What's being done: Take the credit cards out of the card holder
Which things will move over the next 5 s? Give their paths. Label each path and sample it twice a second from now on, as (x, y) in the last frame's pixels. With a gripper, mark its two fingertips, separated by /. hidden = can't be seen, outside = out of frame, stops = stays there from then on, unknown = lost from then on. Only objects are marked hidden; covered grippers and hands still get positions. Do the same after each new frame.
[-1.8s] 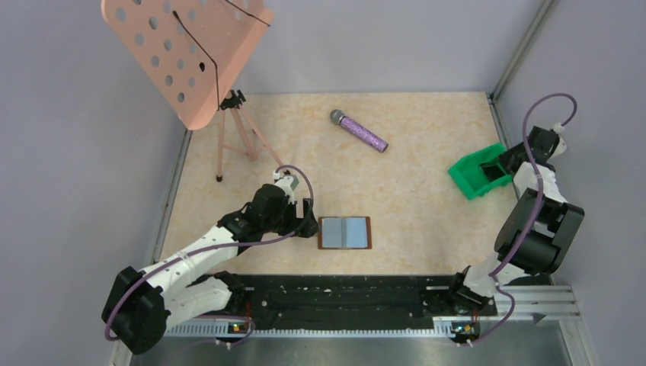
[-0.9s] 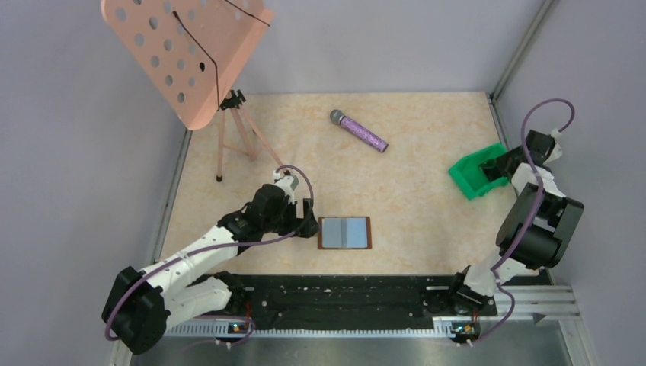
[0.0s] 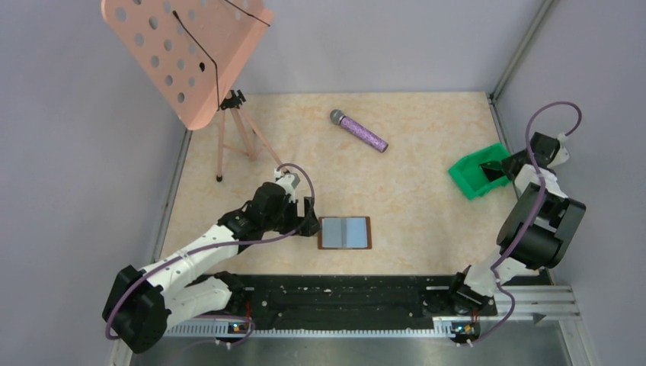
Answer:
robot's left gripper: (297, 225)/(320, 227) (297, 225)/(321, 227) (294, 223)/(318, 224) (283, 221)/(308, 219) (276, 212)/(302, 210) (250, 205)/(277, 202) (246, 206)/(273, 203) (255, 208)/(281, 206) (285, 226)/(307, 224) (284, 222)/(307, 219) (283, 221)/(305, 218)
robot's right gripper: (504, 167)/(505, 169) (510, 167)/(512, 171) (510, 161)/(513, 166) (427, 171)/(436, 178) (363, 220)/(377, 224) (314, 226)/(335, 225) (324, 229)/(334, 228) (337, 231)/(337, 231) (333, 227)/(345, 227) (336, 234)/(351, 231) (334, 235)/(349, 231)

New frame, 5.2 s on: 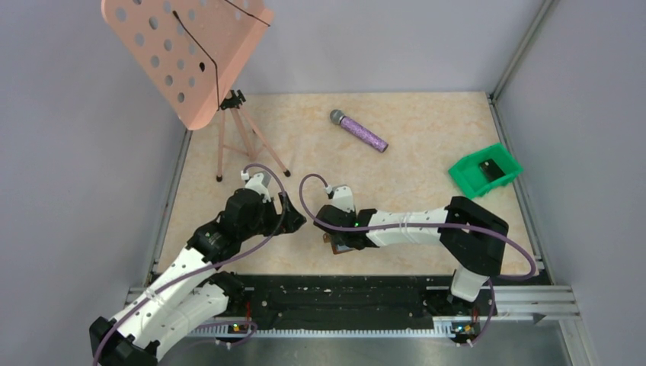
robot's left gripper: (282, 221)/(304, 218) (282, 223)/(305, 220) (286, 225)/(308, 222) (294, 228)/(314, 224) (298, 227)/(317, 223) (296, 225)/(315, 221) (285, 223)/(305, 219) (277, 220)/(297, 216) stops
robot's right gripper: (336, 234)/(346, 232) (336, 234)/(341, 233) (338, 231)/(344, 230) (347, 227)/(353, 226) (361, 223)/(368, 223) (370, 222)/(379, 222) (341, 229)/(357, 227) (333, 235)/(351, 231) stops

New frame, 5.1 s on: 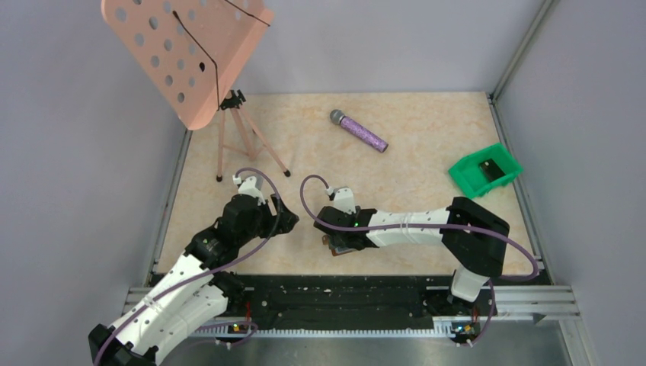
robot's left gripper: (276, 221)/(297, 217) (276, 221)/(296, 217) (276, 220)/(296, 216) (276, 221)/(296, 217) (277, 222)/(297, 218) (278, 223)/(298, 219) (292, 228)/(311, 224) (329, 234)/(340, 232) (346, 230)/(354, 228) stops
robot's right gripper: (335, 238)/(352, 234) (334, 239)/(351, 234) (332, 239)/(348, 235) (335, 238)/(349, 234) (340, 233)/(354, 230) (350, 229)/(364, 226) (374, 223)/(388, 222) (376, 221)/(383, 221) (368, 224)/(374, 224) (367, 228)/(372, 228) (367, 230)/(371, 230)

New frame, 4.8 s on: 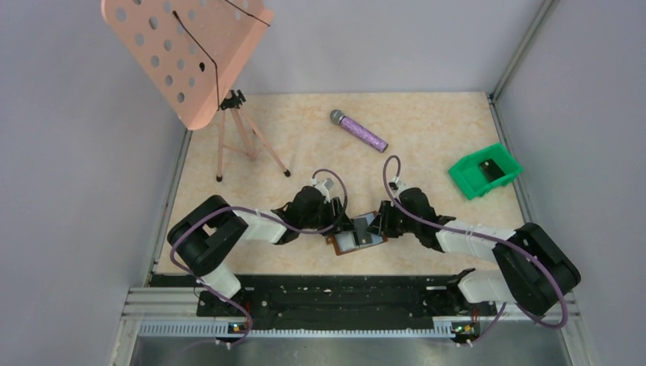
black credit card: (361, 231) (359, 231) (356, 231) (352, 232) (348, 239) (345, 245) (344, 251) (345, 254) (345, 253) (347, 246) (375, 206)
robot's left gripper: (348, 230)/(357, 228) (354, 231)/(356, 230) (354, 230)/(354, 230) (345, 229)/(345, 229) (337, 227)/(337, 227) (338, 236)/(338, 236) (338, 247)/(338, 247) (339, 250)/(339, 250) (340, 250)/(340, 250) (330, 241)/(342, 245) (310, 213)/(333, 221)
robot's right gripper: (367, 230)/(371, 230) (367, 230)/(371, 231) (368, 230)/(371, 231) (370, 230)/(373, 231) (371, 224)/(377, 224) (361, 220)/(366, 215) (354, 236)/(356, 231) (351, 239)/(352, 236) (349, 240)/(349, 238) (348, 236)/(348, 236) (380, 198)/(380, 198)

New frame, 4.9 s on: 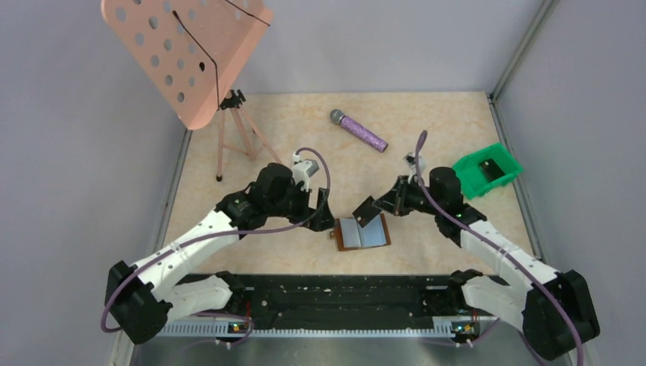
black credit card: (366, 211) (435, 170) (473, 167) (489, 166) (490, 167) (490, 167) (491, 168) (491, 168) (490, 169) stops
robot's left gripper: (314, 216)/(336, 224) (286, 208)/(312, 219) stops
robot's right gripper: (373, 203)/(373, 203) (444, 166)/(445, 166) (498, 164)/(498, 164) (506, 162)/(506, 162) (506, 160)/(506, 160) (503, 163)/(503, 163) (504, 165)/(504, 165) (503, 164)/(504, 164) (502, 164)/(503, 165) (503, 167)/(506, 172) (503, 160)/(507, 166)

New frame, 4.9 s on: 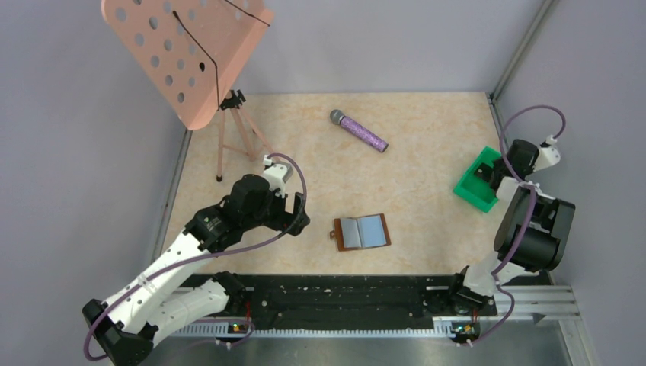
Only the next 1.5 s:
robot's left gripper: (282, 209)/(308, 220) (276, 206)/(304, 215) (275, 195)/(302, 203) (275, 195)/(301, 198)
robot's right gripper: (504, 161)/(508, 168) (469, 142)/(477, 148) (400, 158)/(427, 163) (393, 198)/(417, 197)

